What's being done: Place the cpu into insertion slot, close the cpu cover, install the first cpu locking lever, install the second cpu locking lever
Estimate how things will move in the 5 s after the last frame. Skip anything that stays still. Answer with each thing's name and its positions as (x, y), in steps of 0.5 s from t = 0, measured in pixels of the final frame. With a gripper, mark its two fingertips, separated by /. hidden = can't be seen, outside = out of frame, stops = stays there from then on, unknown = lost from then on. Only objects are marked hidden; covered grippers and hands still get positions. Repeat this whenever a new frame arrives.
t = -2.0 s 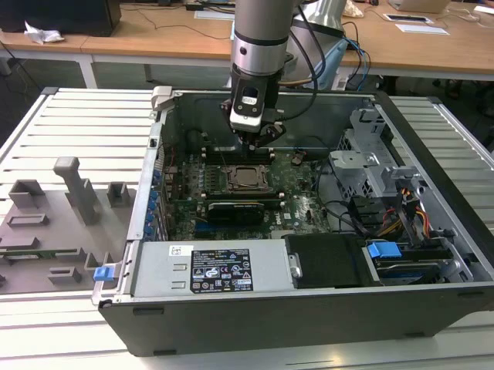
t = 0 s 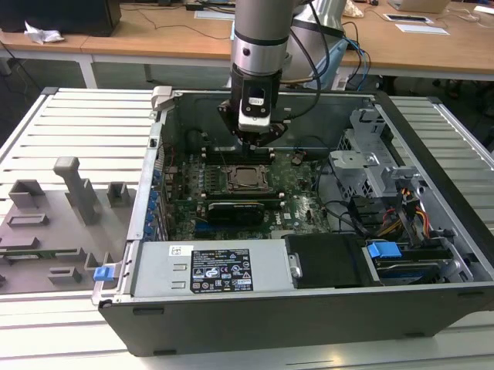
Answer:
gripper: (248, 158)/(247, 158) (247, 158)/(247, 158) (247, 158)/(247, 158) (247, 158)/(247, 158) (245, 158)/(245, 158) (241, 159)/(240, 159) (240, 160)/(240, 159) (238, 160)/(238, 160) (235, 159)/(234, 159) (231, 159)/(230, 159) (229, 158)/(228, 158)

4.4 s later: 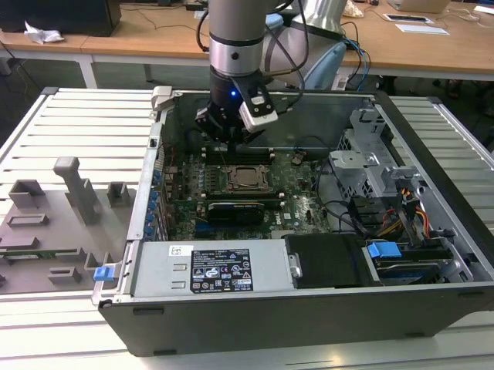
gripper: (232, 159)/(231, 159) (229, 158)/(228, 158) (227, 157)/(227, 157) (225, 157)/(224, 157) (218, 157)/(217, 157) (214, 157)/(213, 157) (212, 155)/(212, 155) (212, 154)/(212, 154) (212, 152)/(212, 152) stops

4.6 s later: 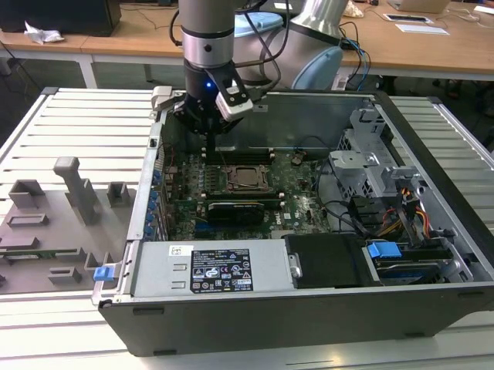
thin metal CPU locking lever: (223, 157) (225, 156) (230, 155) (239, 158) (242, 159) stops
gripper: (211, 150)/(211, 150) (214, 149)/(214, 149) (228, 150)/(228, 150) (240, 151)/(239, 151) (240, 152)/(239, 152) (242, 154)/(242, 154) (243, 155)/(243, 155) (245, 156)/(244, 156) (246, 156)/(246, 156) (247, 156)/(247, 156) (251, 157)/(251, 157)

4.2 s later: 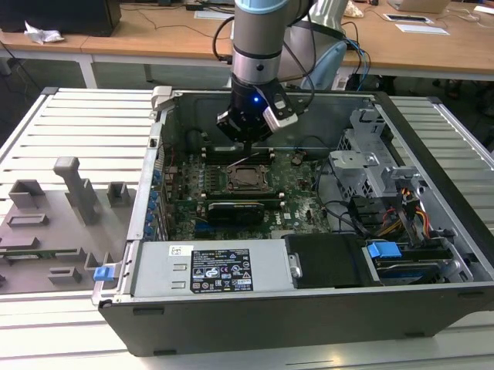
gripper: (247, 156)/(246, 156) (249, 156)/(249, 156) (252, 159)/(251, 159) (253, 161)/(253, 161) stops

